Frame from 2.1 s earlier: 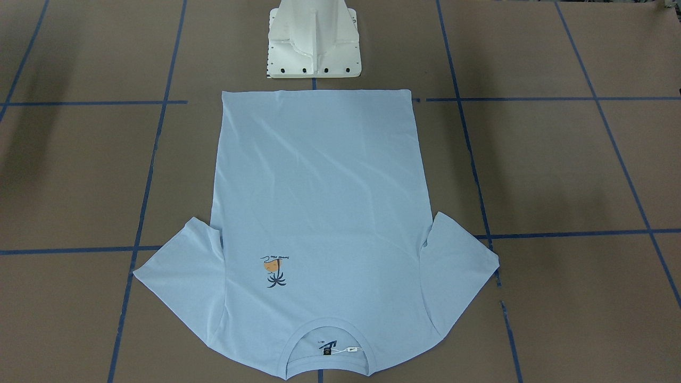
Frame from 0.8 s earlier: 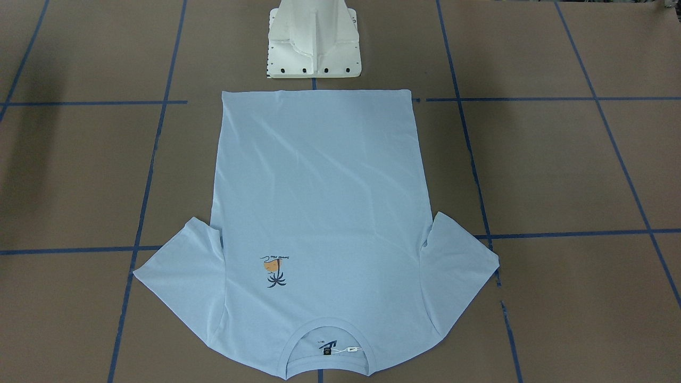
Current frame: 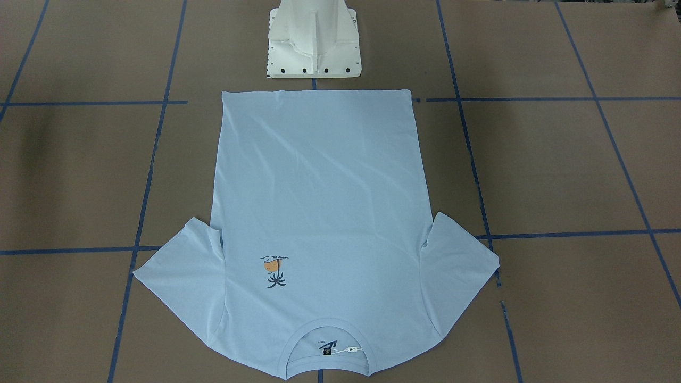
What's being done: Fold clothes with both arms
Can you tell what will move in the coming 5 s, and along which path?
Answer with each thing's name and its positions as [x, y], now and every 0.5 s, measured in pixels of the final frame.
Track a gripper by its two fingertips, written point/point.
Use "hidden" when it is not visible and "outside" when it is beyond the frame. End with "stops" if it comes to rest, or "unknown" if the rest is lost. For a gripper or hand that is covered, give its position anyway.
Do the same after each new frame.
robot's right gripper: outside [38, 232]/outside [127, 272]/[93, 277] [145, 278]/[117, 282] [153, 273]/[130, 277] [147, 274]/[139, 275] [160, 280]/[159, 280] [230, 268]/[230, 268] [263, 271]/[262, 271] [282, 273]/[260, 271] [247, 276]/[198, 279]

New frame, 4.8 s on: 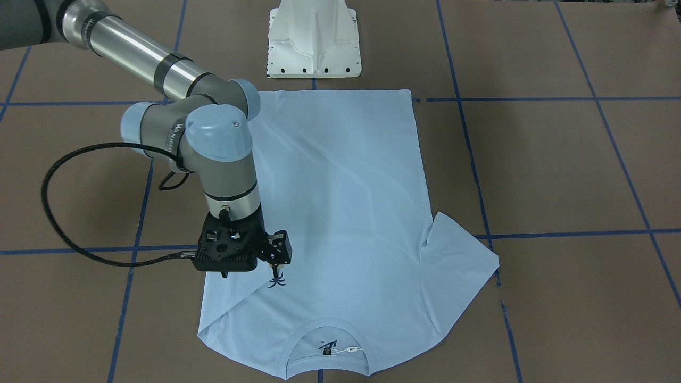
robot's left gripper: outside outside/[638, 177] [580, 243]/[544, 236] [514, 268]/[494, 267] [506, 271]/[487, 270] [496, 270]/[493, 270] [468, 271]/[467, 271] [408, 263]/[408, 263] [386, 265]/[386, 265] [388, 266]/[379, 267] [404, 244]/[364, 240]
robot's right gripper: [275, 275]/[231, 275] [157, 265]/[102, 277] [46, 249]/outside [27, 246]/outside [26, 247]/outside [27, 247]/outside [27, 247]/outside [26, 247]/outside [26, 247]/outside [33, 246]/outside [104, 202]/[55, 211]

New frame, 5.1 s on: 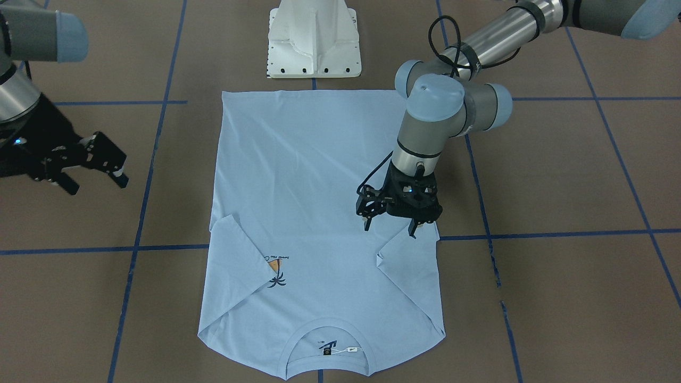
robot's left gripper: [408, 234]/[367, 229] [415, 175]/[377, 165] [425, 127]/[390, 118] [422, 102]/[391, 98] [418, 94]/[394, 94] [409, 91]/[392, 92] [403, 92]/[397, 92] [395, 85]/[394, 85] [388, 82]/[388, 82] stops
robot's right gripper: [125, 185]/[79, 192] [205, 126]/[171, 124] [227, 90]/[200, 86] [230, 86]/[204, 82] [230, 86]/[204, 82] [230, 86]/[204, 82] [230, 86]/[204, 82] [230, 86]/[209, 81] [232, 89]/[212, 83] [235, 94]/[216, 88] [233, 97]/[217, 92]

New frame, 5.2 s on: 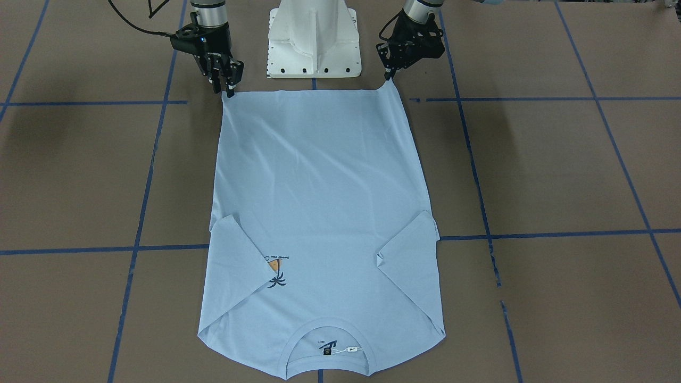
light blue T-shirt: [321, 234] [321, 234] [321, 230] [321, 218] [321, 199] [321, 170] [322, 188] [322, 222] [325, 229] [327, 231] [328, 235]
robot's left gripper: [387, 80]/[386, 80] [387, 80]/[386, 80] [386, 80]/[386, 80] [386, 74]/[386, 74] [398, 22]/[397, 22] [413, 19]/[413, 19] [447, 87]/[446, 87] [449, 156]/[449, 156] [447, 220]/[447, 220] [450, 256]/[449, 256] [453, 270]/[452, 271]
robot's right gripper: [231, 98]/[219, 94] [229, 99]/[220, 96] [226, 99]/[223, 98] [223, 92]/[223, 92] [213, 41]/[212, 41] [202, 34]/[202, 34] [200, 81]/[199, 81] [195, 155]/[194, 154] [207, 234]/[207, 233] [212, 266]/[211, 265] [206, 271]/[205, 270]

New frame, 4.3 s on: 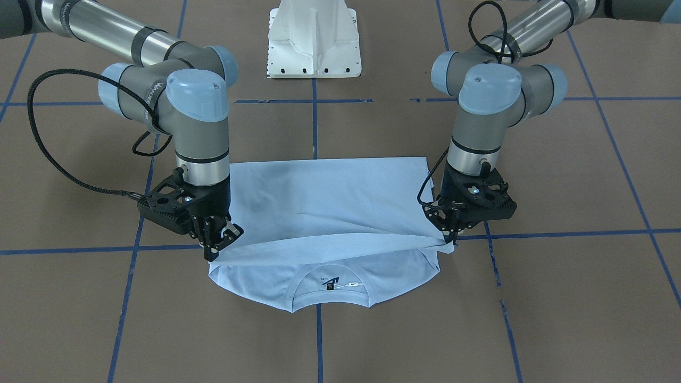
light blue T-shirt: [327, 230] [328, 233] [329, 236] [329, 238] [329, 238] [329, 238] [329, 238] [329, 238] [329, 238] [352, 252] [384, 272]
robot's left gripper: [449, 241]/[448, 241] [451, 267]/[451, 267] [456, 271]/[451, 271] [475, 241]/[442, 237] [468, 194]/[432, 190] [441, 179]/[422, 178] [436, 178]/[424, 177] [430, 174]/[421, 174] [425, 173]/[424, 173] [462, 201]/[460, 200] [518, 293]/[517, 293]
robot's right gripper: [212, 258]/[212, 257] [209, 269]/[209, 269] [204, 276]/[196, 272] [220, 267]/[179, 257] [220, 260]/[176, 252] stops

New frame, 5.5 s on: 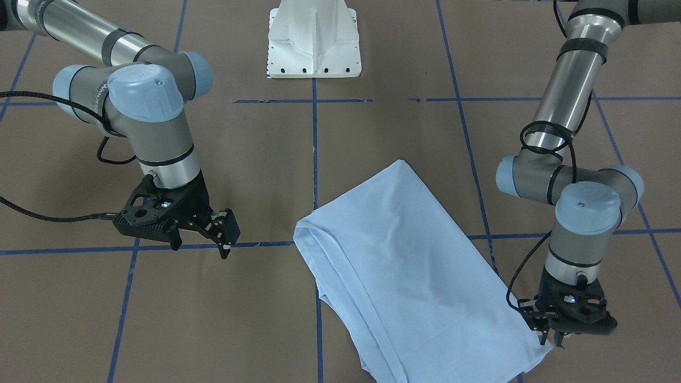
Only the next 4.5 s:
light blue T-shirt: [418, 293] [418, 293] [418, 293] [418, 293] [418, 293] [418, 292] [408, 288] [395, 283] [356, 269] [316, 254]
robot's left gripper: [555, 344]/[543, 343] [576, 327]/[532, 317] [581, 311]/[532, 300] [583, 308]/[534, 297] [584, 305]/[536, 295] [584, 305]/[536, 295] [584, 305]/[536, 294] [581, 302]/[534, 292] [577, 301]/[529, 290] [574, 300]/[526, 289]
robot's right gripper: [225, 256]/[180, 249] [272, 274]/[229, 267] [334, 296]/[293, 290] [344, 293]/[311, 289] [337, 293]/[311, 290] [335, 291]/[315, 288] [329, 288]/[327, 288] [300, 256]/[299, 256] [243, 214]/[241, 214] [240, 193]/[230, 194]

